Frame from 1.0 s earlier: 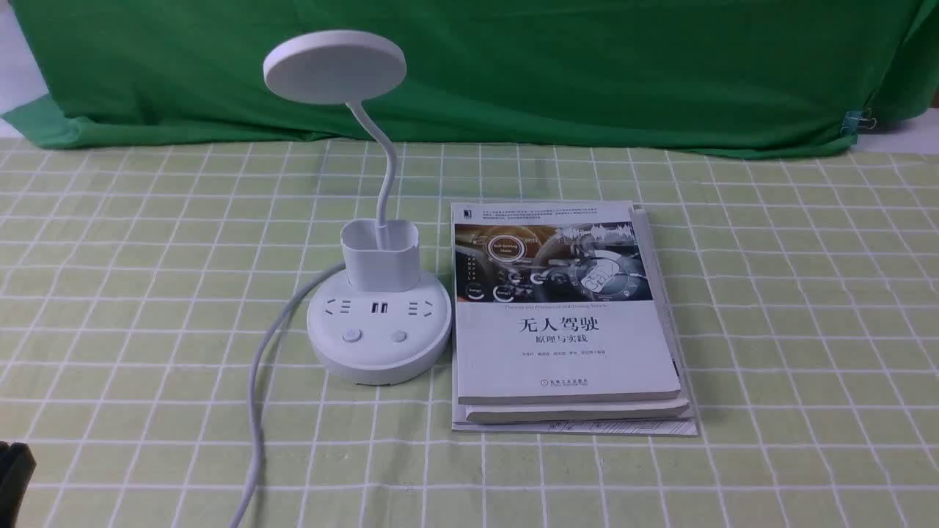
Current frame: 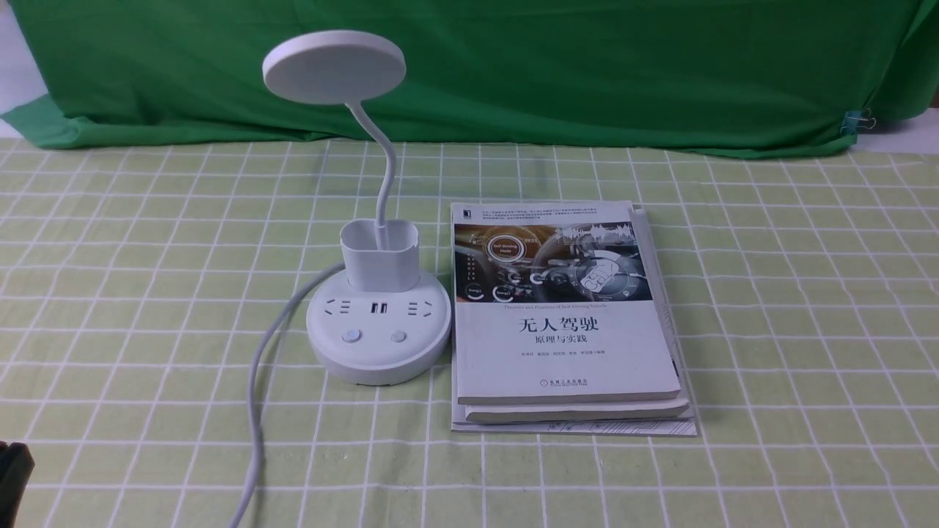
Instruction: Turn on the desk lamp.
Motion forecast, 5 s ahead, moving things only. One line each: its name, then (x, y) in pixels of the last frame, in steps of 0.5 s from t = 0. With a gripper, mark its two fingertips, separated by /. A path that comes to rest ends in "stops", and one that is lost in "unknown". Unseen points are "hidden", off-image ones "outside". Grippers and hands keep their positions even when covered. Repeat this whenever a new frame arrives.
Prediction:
robot's left gripper: outside/(1, 463) outside outside (37, 251)/(41, 251) (205, 370)/(208, 371) (353, 325)/(355, 326) (387, 317)/(389, 318) (398, 325)/(399, 325) (399, 329)/(401, 330) (396, 332)/(398, 332) (390, 332)/(392, 333)

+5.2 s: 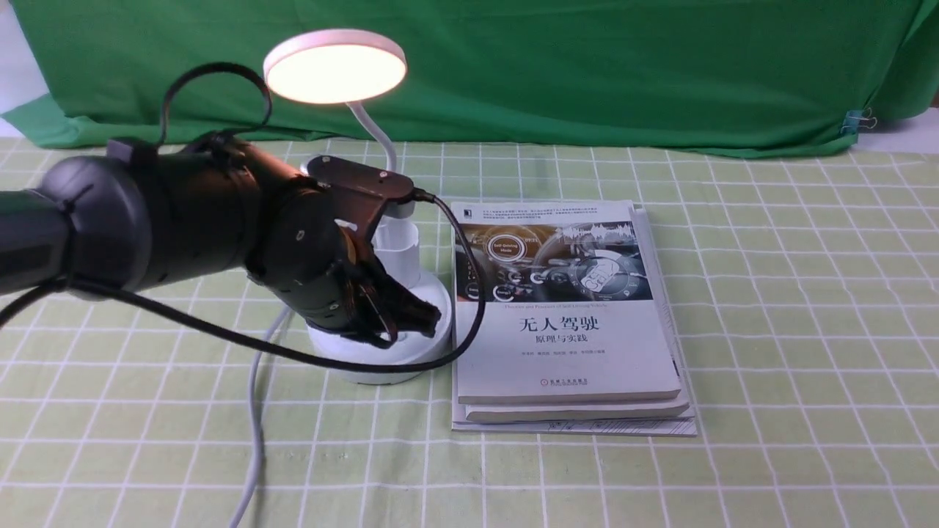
robot's left gripper: (375, 323)/(377, 324) (280, 390)/(283, 391) (132, 397)/(135, 398) (115, 404)/(117, 405) (88, 394)/(92, 395) outside outside outside stops

